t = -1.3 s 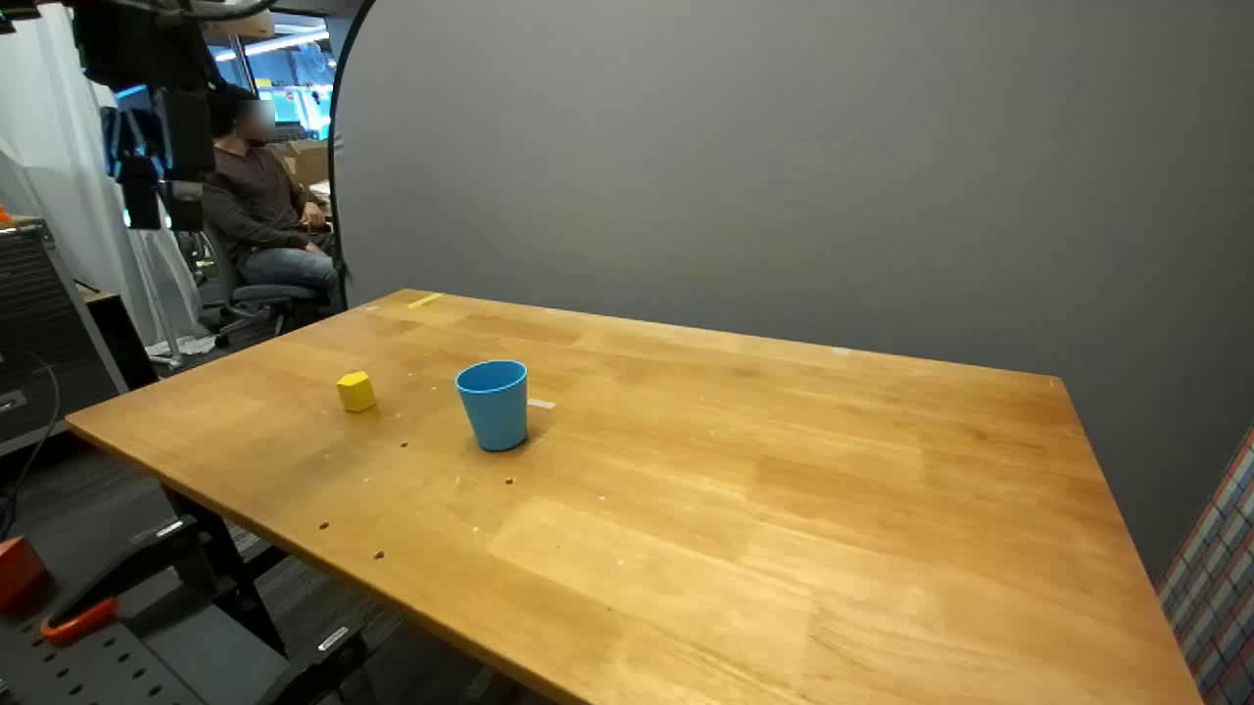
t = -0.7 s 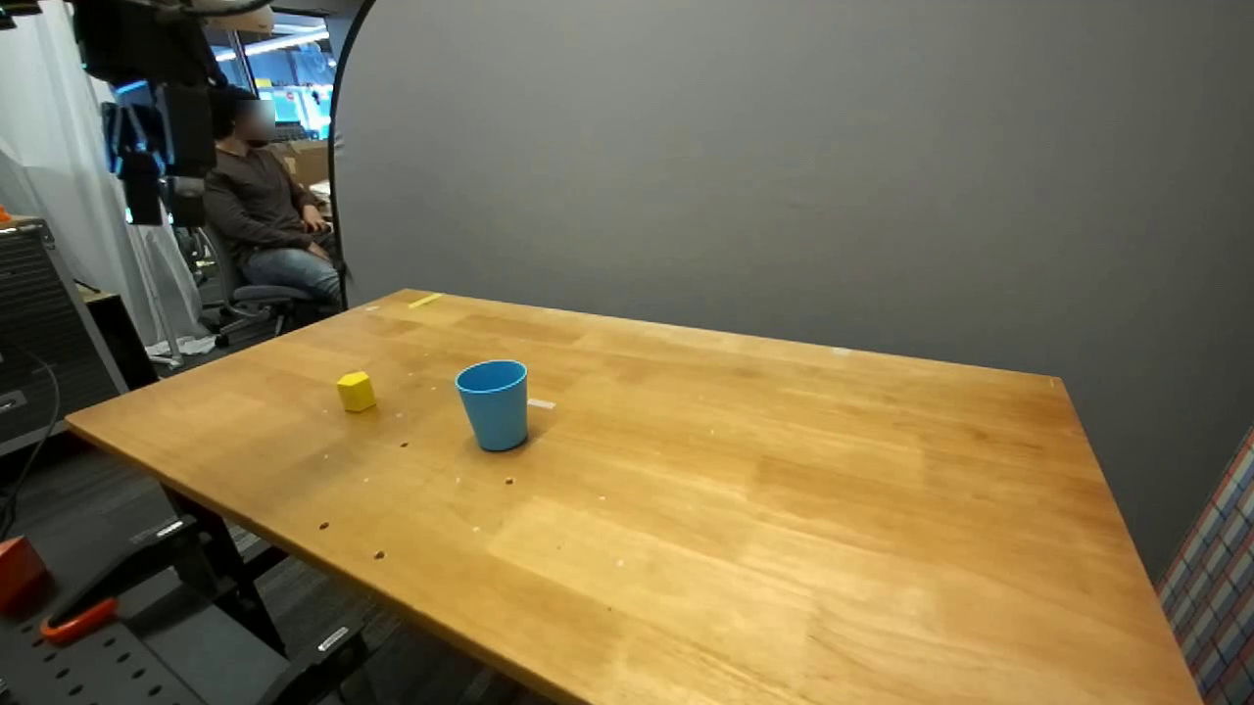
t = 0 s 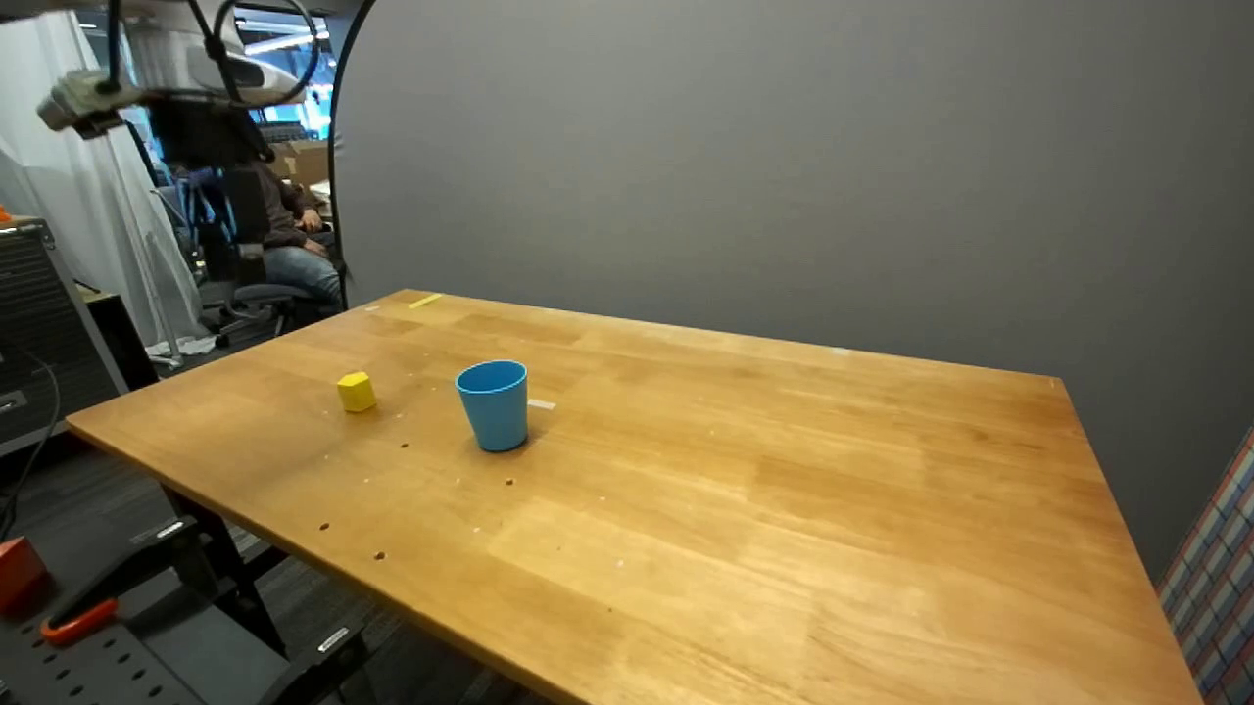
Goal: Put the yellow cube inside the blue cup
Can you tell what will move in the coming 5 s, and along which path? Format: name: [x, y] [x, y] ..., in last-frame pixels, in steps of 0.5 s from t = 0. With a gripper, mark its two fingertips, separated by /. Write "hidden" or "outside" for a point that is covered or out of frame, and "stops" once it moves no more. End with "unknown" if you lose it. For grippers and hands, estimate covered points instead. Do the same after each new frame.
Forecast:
yellow cube: [357, 392] [357, 392] [357, 392] [357, 392] [357, 391] [377, 362] [394, 327] [425, 323] [451, 327] [461, 327] [471, 327]
gripper: [254, 279]/[224, 278] [339, 337]/[315, 338] [349, 357]/[327, 353] [351, 379]/[332, 374] [357, 400]/[345, 396] [382, 377]/[376, 377] [382, 326]/[390, 334] [413, 333]/[429, 341] [439, 336]/[458, 345] [452, 336]/[469, 342] [453, 334]/[467, 339]

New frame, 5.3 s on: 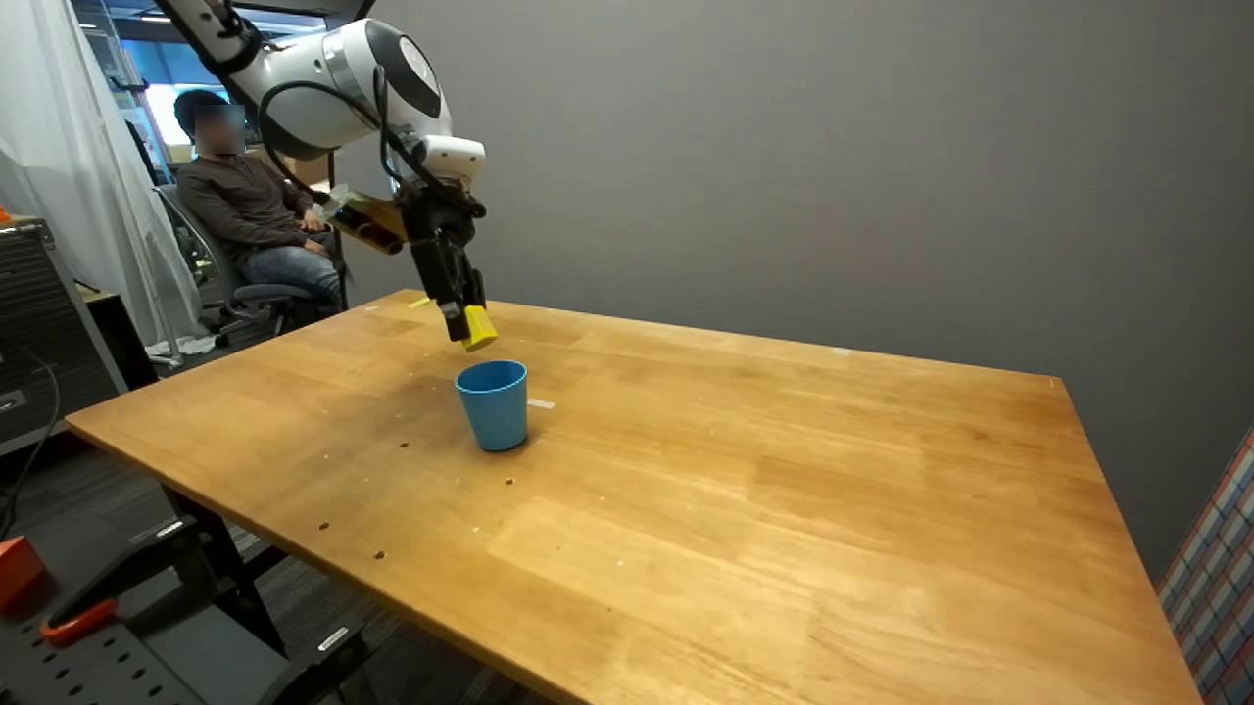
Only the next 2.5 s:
gripper: [464, 338]/[478, 343] [467, 342]/[488, 349] [469, 320]/[488, 324] [454, 253]/[451, 253] [431, 192]/[409, 188] [391, 177]/[355, 167]

